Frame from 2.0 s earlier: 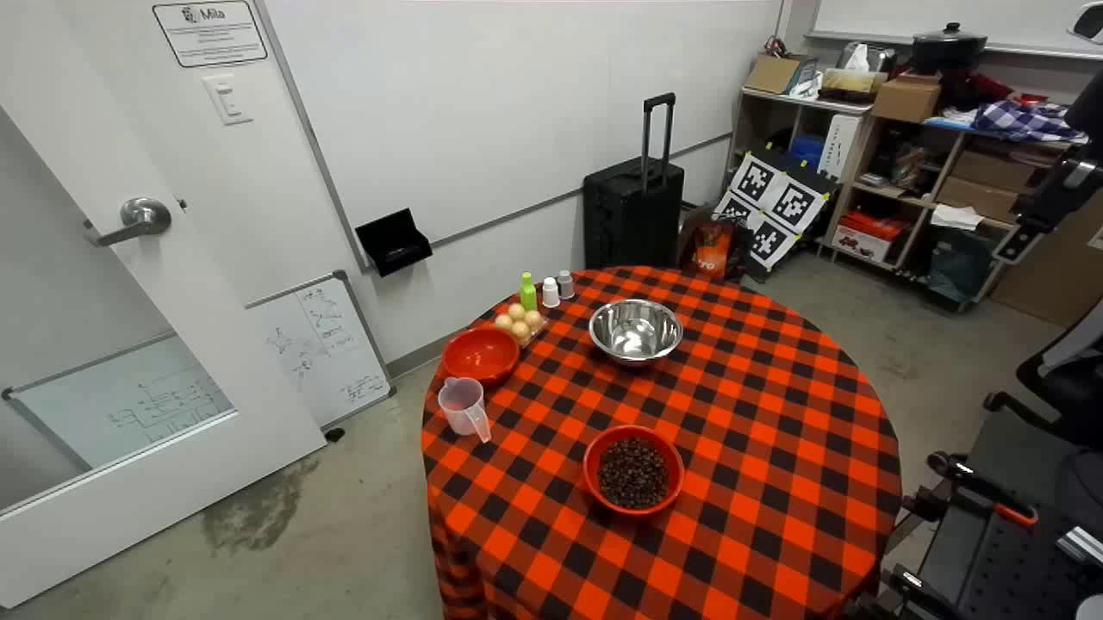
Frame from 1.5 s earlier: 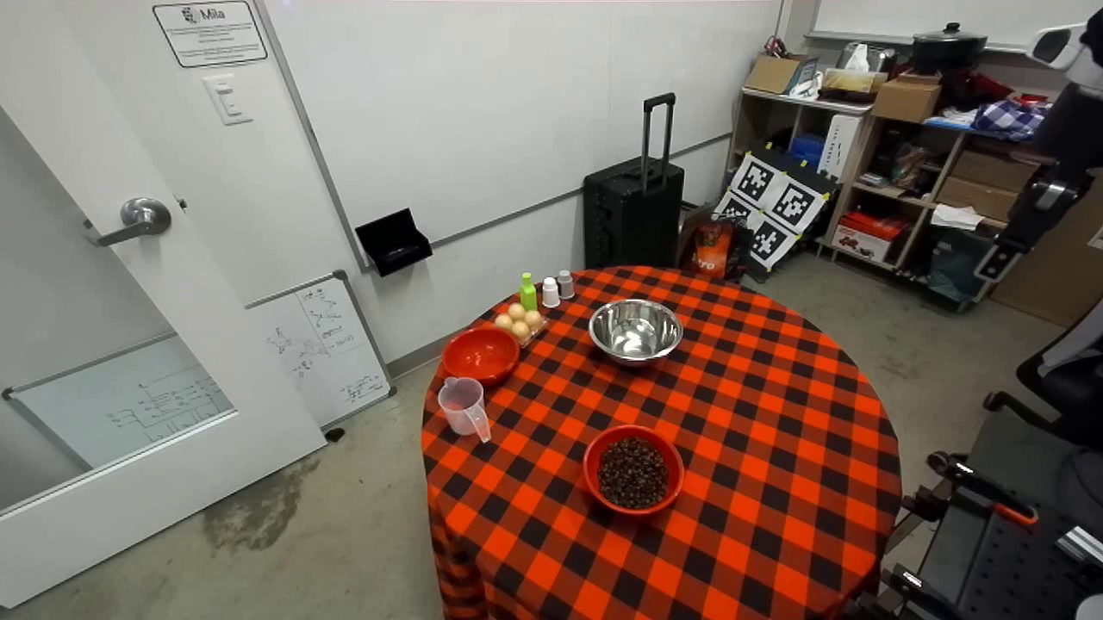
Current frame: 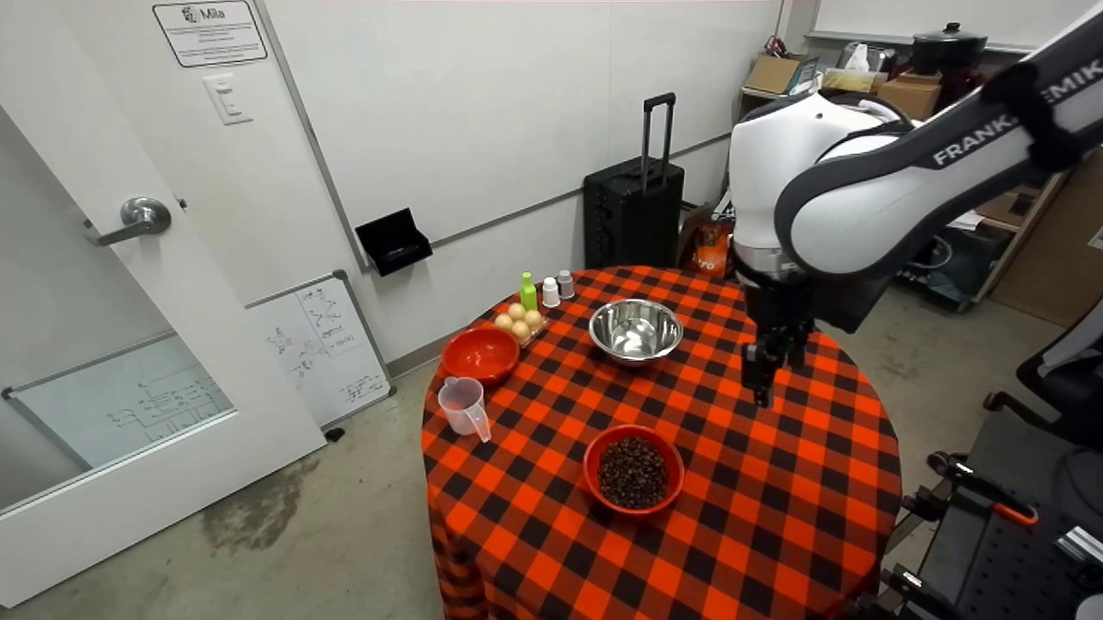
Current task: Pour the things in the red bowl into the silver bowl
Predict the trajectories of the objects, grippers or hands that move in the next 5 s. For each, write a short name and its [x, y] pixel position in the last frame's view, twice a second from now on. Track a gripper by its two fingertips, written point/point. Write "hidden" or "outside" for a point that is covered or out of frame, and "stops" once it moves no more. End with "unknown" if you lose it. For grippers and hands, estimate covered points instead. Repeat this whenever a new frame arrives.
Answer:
red bowl: [632, 470] [632, 470] [632, 470] [632, 470] [632, 470] [632, 470] [645, 472] [637, 473] [629, 472] [626, 452] [630, 405]
dark coffee beans: [632, 474] [632, 474] [632, 474] [632, 474] [632, 474] [632, 474] [641, 475] [636, 477] [629, 476] [625, 455] [629, 409]
gripper: [795, 365]/[765, 403] [751, 410]/[705, 432] [724, 453]/[676, 472] [709, 463]/[661, 479] [700, 457]/[653, 470] [705, 468]/[658, 482] [691, 478]/[668, 484] [676, 473]/[669, 475] [669, 475]/[663, 476] [665, 455]/[660, 456] [670, 409]/[665, 410]

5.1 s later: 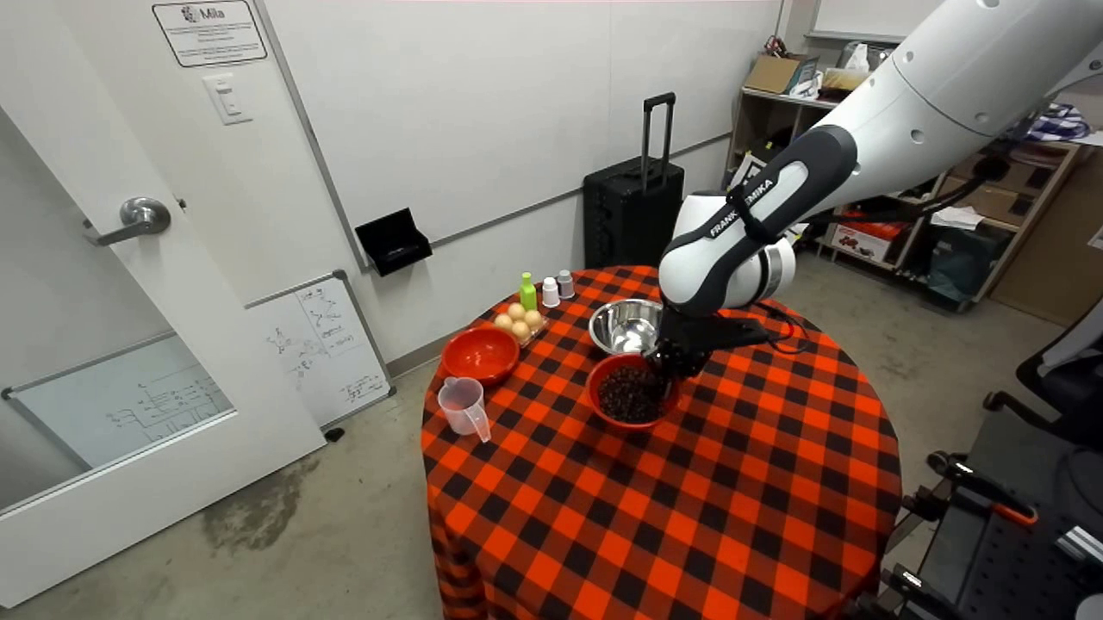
red bowl: [631, 391] [624, 336] [632, 293] [643, 280] [645, 281] [644, 283] [640, 284] [644, 282] [649, 284] [649, 288] [638, 285]
dark coffee beans: [631, 396] [623, 340] [632, 299] [643, 289] [644, 294] [643, 299] [638, 306] [638, 323] [635, 337] stops
gripper: [670, 394]/[665, 395] [657, 339]/[652, 340] [669, 291]/[664, 292] [681, 274]/[677, 275] [682, 266]/[678, 269] [665, 264]/[662, 267] [662, 258]/[659, 262] [672, 250]/[669, 254] [674, 254]/[671, 258] [680, 261]/[677, 265] [664, 255]/[661, 258]

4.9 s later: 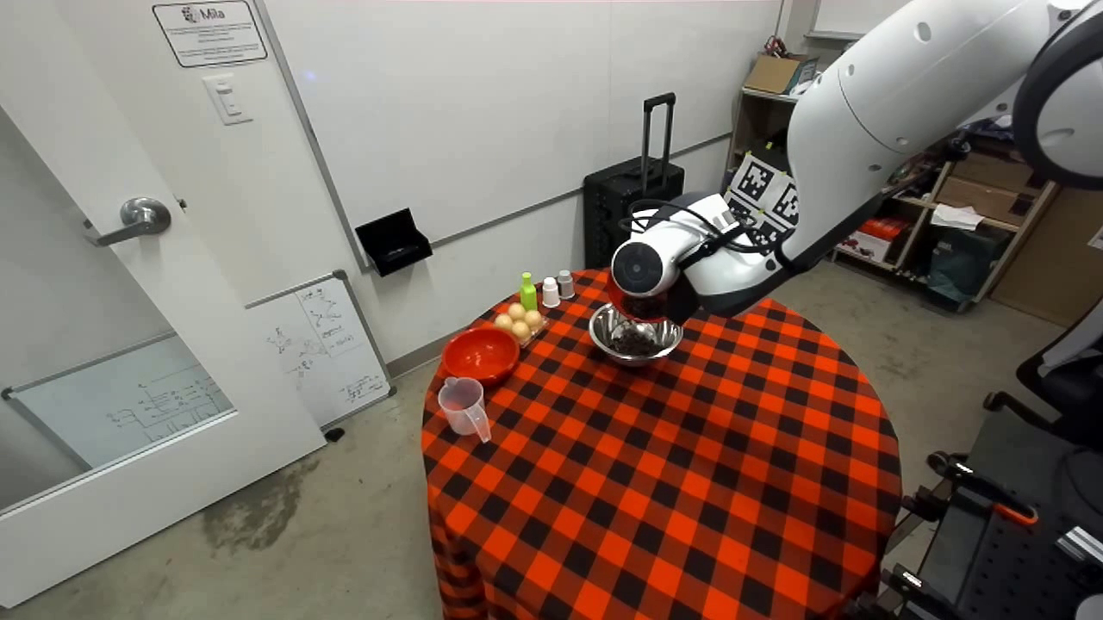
red bowl: [643, 286] [626, 285] [620, 286] [634, 282] [648, 288] [661, 294] [657, 343] [678, 428] [666, 446] [653, 459] [646, 459]
gripper: [669, 257]/[666, 261] [644, 255]/[641, 259] [635, 256]/[633, 260] [650, 251]/[648, 255] [669, 248]/[666, 252] [678, 255]/[676, 259] [672, 309]/[670, 313] [687, 397]/[686, 401] [712, 467]/[712, 471] [675, 453]/[674, 457] [654, 431]/[652, 435]

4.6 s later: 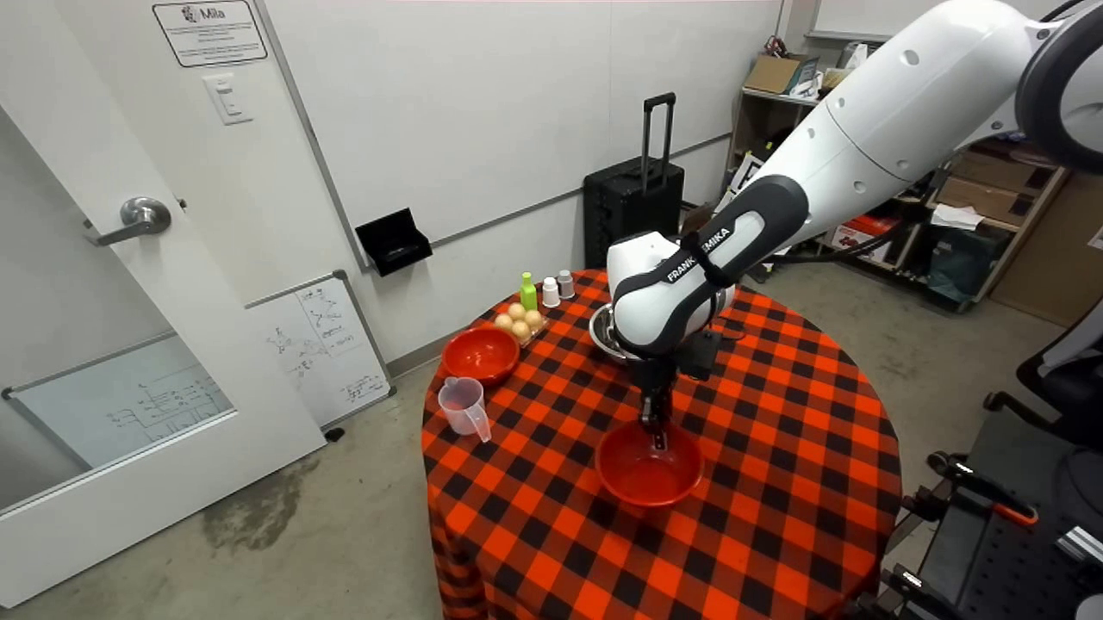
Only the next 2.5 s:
gripper: [665, 444]/[664, 448] [656, 434]/[654, 437] [665, 431]/[652, 446] [671, 397]/[648, 426] [711, 364]/[684, 391] [766, 288]/[729, 302]

